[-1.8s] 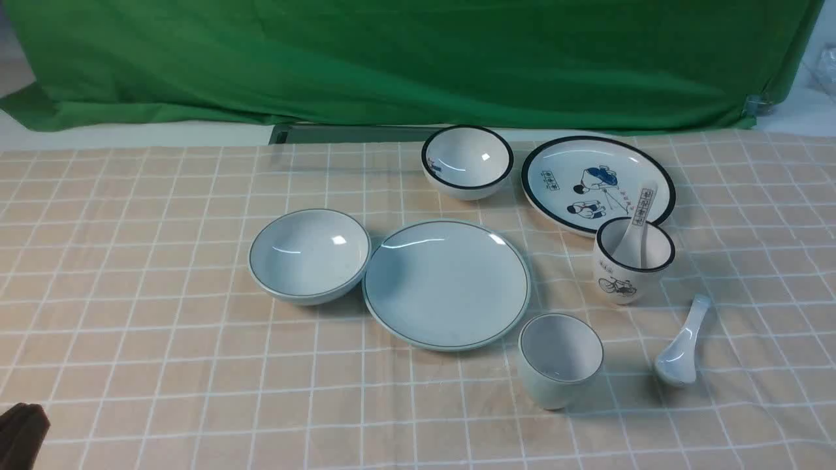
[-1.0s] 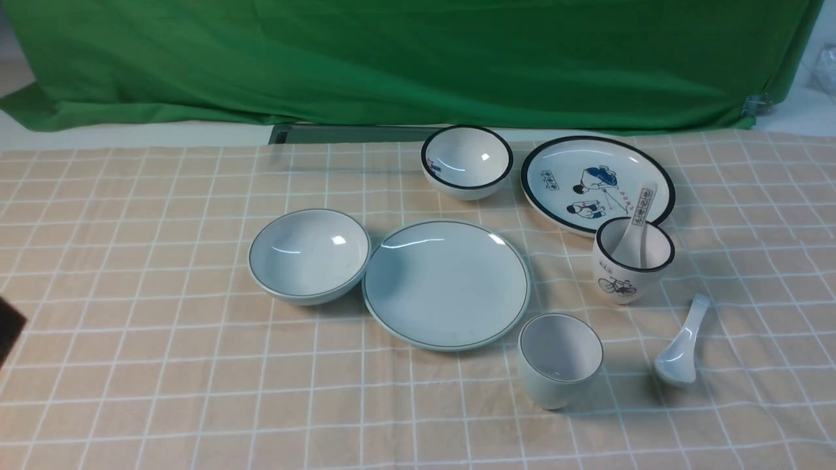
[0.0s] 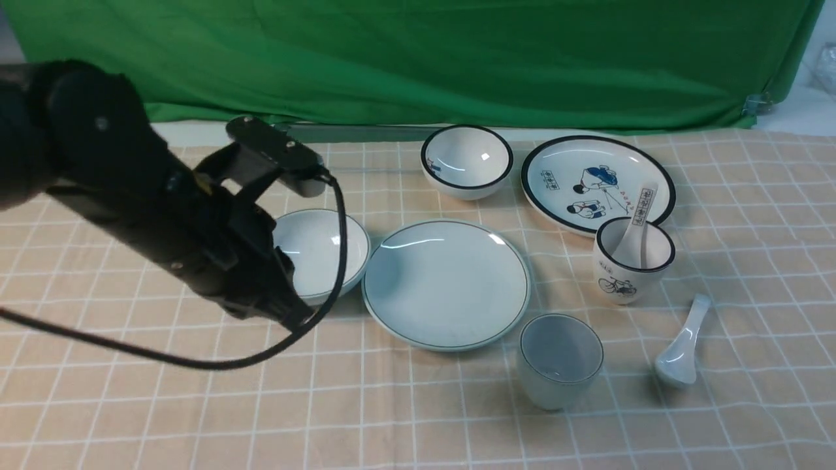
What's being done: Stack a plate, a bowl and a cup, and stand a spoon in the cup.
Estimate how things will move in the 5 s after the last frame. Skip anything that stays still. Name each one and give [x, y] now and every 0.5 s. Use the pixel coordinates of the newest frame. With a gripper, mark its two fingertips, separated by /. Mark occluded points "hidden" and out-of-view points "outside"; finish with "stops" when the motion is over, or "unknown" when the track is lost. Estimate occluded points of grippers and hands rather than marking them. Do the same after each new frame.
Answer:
plain white bowl: [310, 256] [306, 253] [303, 250] [336, 243] [430, 252] [464, 267] stops
plain white cup: [560, 360] [560, 360] [560, 360] [560, 360] [560, 360] [560, 360] [560, 360] [565, 364] [534, 321] [476, 255] [468, 257]
robot's left gripper: [290, 306]/[291, 307] [263, 258]/[286, 286] [320, 279]/[330, 304] [359, 269]/[360, 272] [478, 304]/[479, 308] [460, 310]/[470, 347] [423, 233]/[437, 251] [256, 302]/[257, 303] [226, 309]/[227, 309] stops
robot's right gripper: outside outside outside outside outside [830, 423]/outside [630, 366]/[663, 343] [508, 388]/[540, 363] [492, 313]/[499, 308] [444, 273]/[452, 269] [441, 232]/[484, 213]

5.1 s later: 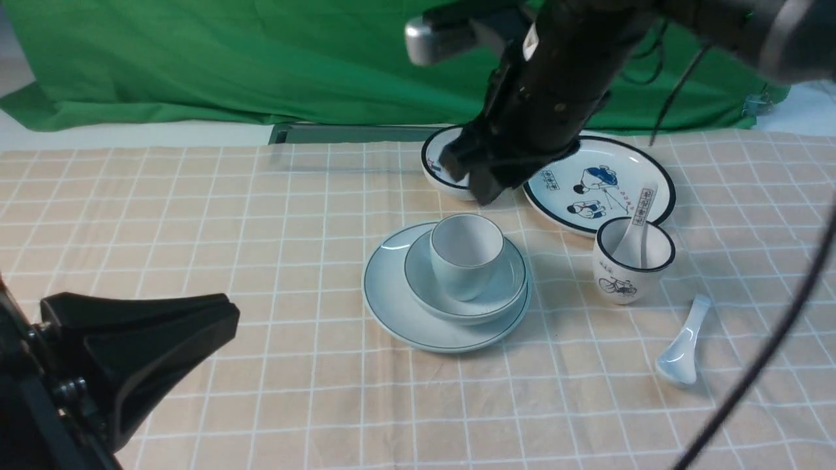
plain white spoon: [682, 345] [682, 345] [682, 349] [729, 371] [549, 195] [453, 188] [457, 203] [461, 218] stops
robot's left gripper: [227, 315]/[227, 316] [227, 315]/[227, 316] [231, 322]/[231, 323] [236, 344]/[236, 344] [235, 341]/[235, 341] [234, 339]/[234, 339] [233, 339]/[234, 339] [225, 338]/[225, 338] [111, 385]/[111, 386] [144, 414]/[144, 415] [140, 410]/[140, 411]
robot's right gripper: [484, 190]/[512, 175] [690, 317]/[740, 319] [682, 308]/[726, 318] [696, 335]/[713, 336] [529, 145]/[547, 141] [440, 141]/[456, 137] [446, 170]/[466, 164] [453, 151]/[490, 139] [692, 376]/[701, 370] [820, 416]/[828, 407] outside

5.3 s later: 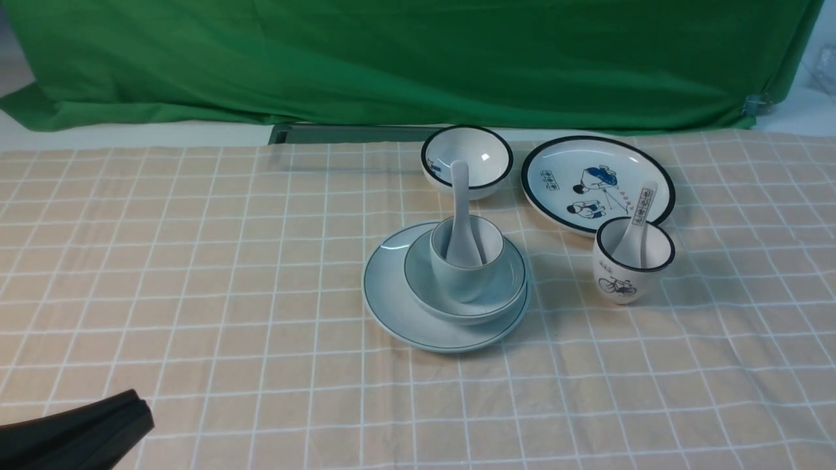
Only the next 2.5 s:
robot's left gripper: [141, 410]/[141, 411] [141, 412]/[141, 412] [64, 347]/[65, 347] [35, 416]/[36, 416] [23, 413]/[24, 413] [20, 414]/[21, 414]

